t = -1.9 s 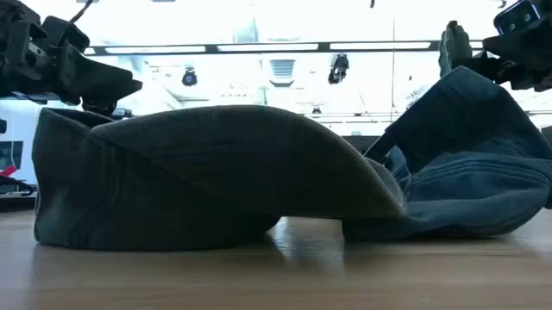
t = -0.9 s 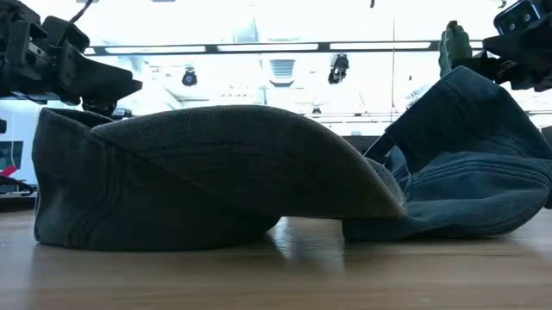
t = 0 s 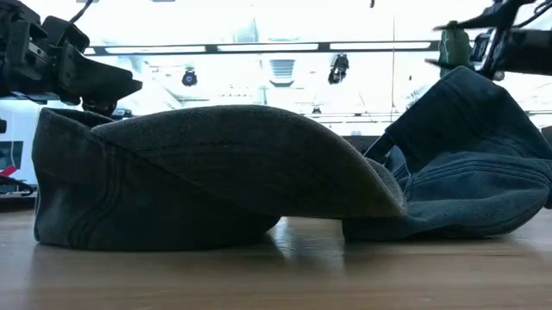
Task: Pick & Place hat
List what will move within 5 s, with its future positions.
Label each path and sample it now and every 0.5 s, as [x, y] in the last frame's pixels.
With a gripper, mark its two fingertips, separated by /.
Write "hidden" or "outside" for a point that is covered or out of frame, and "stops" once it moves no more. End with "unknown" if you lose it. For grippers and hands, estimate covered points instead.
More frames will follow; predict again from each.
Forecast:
slate gray cap: hidden hidden hidden hidden [348, 106] [368, 82] [384, 6] [526, 22] hidden hidden hidden
robot's right gripper: [427, 39]/[422, 65] [398, 114]/[410, 134] [362, 159]/[381, 173] [365, 169]/[370, 171] [376, 115]/[377, 115] [439, 75]/[440, 76] outside outside outside outside outside

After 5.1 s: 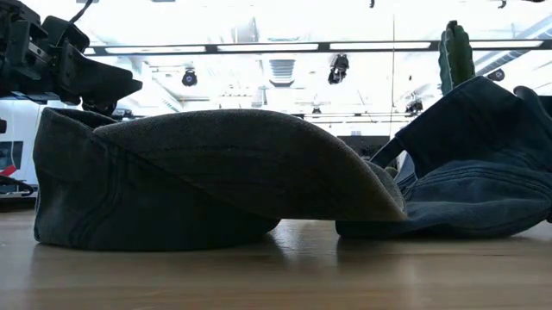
washed gray baseball cap: [208, 177] [208, 177] [208, 177] [208, 177] [202, 177] [196, 182] [193, 181] stops
blue denim cap: [459, 168] [459, 168] [459, 168] [459, 168] [442, 164] [378, 112] [308, 92] [254, 74] [234, 60] [238, 68] [240, 70]
robot's left gripper: [140, 88]/[132, 80] [140, 88]/[132, 80] [140, 88]/[132, 80] [140, 88]/[132, 80] [140, 88]/[132, 80] [140, 88]/[132, 80] [144, 73]/[141, 55] [144, 42]/[139, 23] [171, 54]/[171, 36] [179, 53]/[179, 36] [186, 55]/[187, 38]
robot's right gripper: outside outside [483, 37]/[504, 61] [440, 102]/[459, 116] [403, 126]/[411, 132] [370, 67]/[370, 68] [310, 50]/[310, 51] [271, 38]/[271, 38] [256, 37]/[256, 37] [270, 47]/[270, 47] [266, 43]/[266, 43]

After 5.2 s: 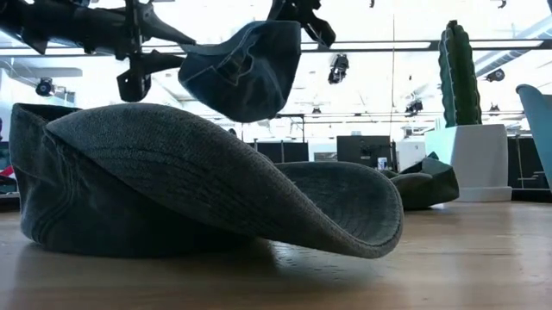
blue denim cap: [241, 71] [240, 76] [169, 50] [98, 23] [41, 3] hidden hidden [8, 52] [6, 127] [4, 177] [4, 177]
robot's left gripper: [193, 53]/[194, 36] [197, 55]/[197, 53] [189, 26]/[189, 26] outside outside outside outside outside outside outside outside
robot's right gripper: [262, 42]/[262, 42] [259, 42]/[260, 42] [263, 23]/[275, 39] [278, 17]/[290, 35] [278, 19]/[290, 36] [281, 32]/[294, 49] [281, 32]/[294, 49] [281, 34]/[295, 51] [284, 45]/[299, 61] [285, 49]/[300, 65] [295, 73]/[311, 87]

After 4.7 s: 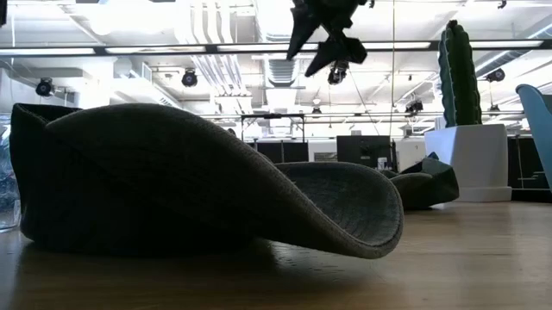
dark navy cap: hidden hidden hidden hidden hidden hidden [185, 74] [139, 40] hidden [60, 36] [52, 38]
robot's left gripper: outside [146, 37]/[143, 33] [157, 120]/[152, 120] [155, 154]/[151, 157] [154, 155]/[150, 158] [159, 164]/[158, 168] [176, 109]/[176, 109] outside outside outside outside
robot's right gripper: [290, 62]/[306, 77] [290, 68]/[305, 83] [288, 58]/[302, 76] [283, 57]/[295, 74] [284, 58]/[296, 75] [284, 58]/[295, 75] [284, 58]/[295, 75] [281, 56]/[292, 73] [275, 51]/[286, 69] [268, 47]/[278, 65] [271, 52]/[282, 69]

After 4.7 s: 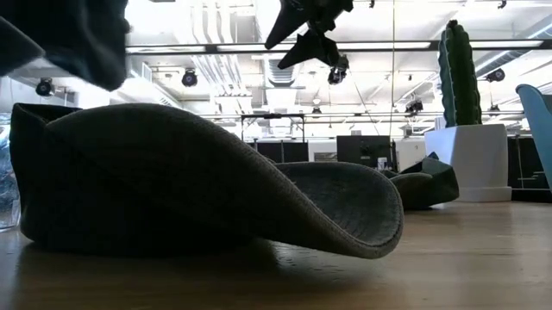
washed gray baseball cap: [191, 181] [191, 181] [191, 181] [191, 181] [191, 181] [191, 181] [191, 181] [191, 181] [188, 182] [227, 141] [335, 65]
dark navy cap: [60, 36] [46, 40] [32, 44] [20, 71] [11, 85] stops
robot's right gripper: [268, 48]/[279, 66] [273, 55]/[283, 72] [273, 56]/[284, 74] [274, 58]/[286, 75] [279, 63]/[291, 79] [289, 68]/[299, 93] [350, 105]/[352, 137] [316, 144]/[321, 175] [298, 198]/[315, 233] [322, 130]/[322, 131] [437, 42]/[437, 42]

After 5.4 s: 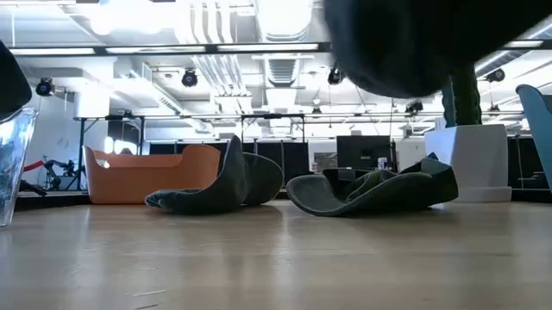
washed gray baseball cap: [423, 36] [543, 84] [535, 110] [528, 112] [522, 110] [516, 108] stops
dark green cap: [222, 183] [222, 183] [222, 183] [222, 183] [222, 183] [222, 183] [222, 183] [222, 183] [222, 183] [231, 157] [196, 82]
blue plastic bin: [543, 138] [543, 138] [532, 152] [520, 157] [515, 158] [509, 159] stops
robot's left gripper: outside outside [50, 0]/outside [83, 22]/outside [131, 26]/[134, 10] [202, 32]/[204, 13] [254, 110]/[264, 99] [254, 144]/[266, 142] [252, 169]/[262, 169] [263, 125]/[264, 125] [213, 39]/[213, 39]
robot's right gripper: outside outside outside outside outside outside [518, 25]/[525, 37] [445, 37]/[458, 45] [446, 41]/[458, 49] [442, 45]/[453, 52] [431, 45]/[442, 51]

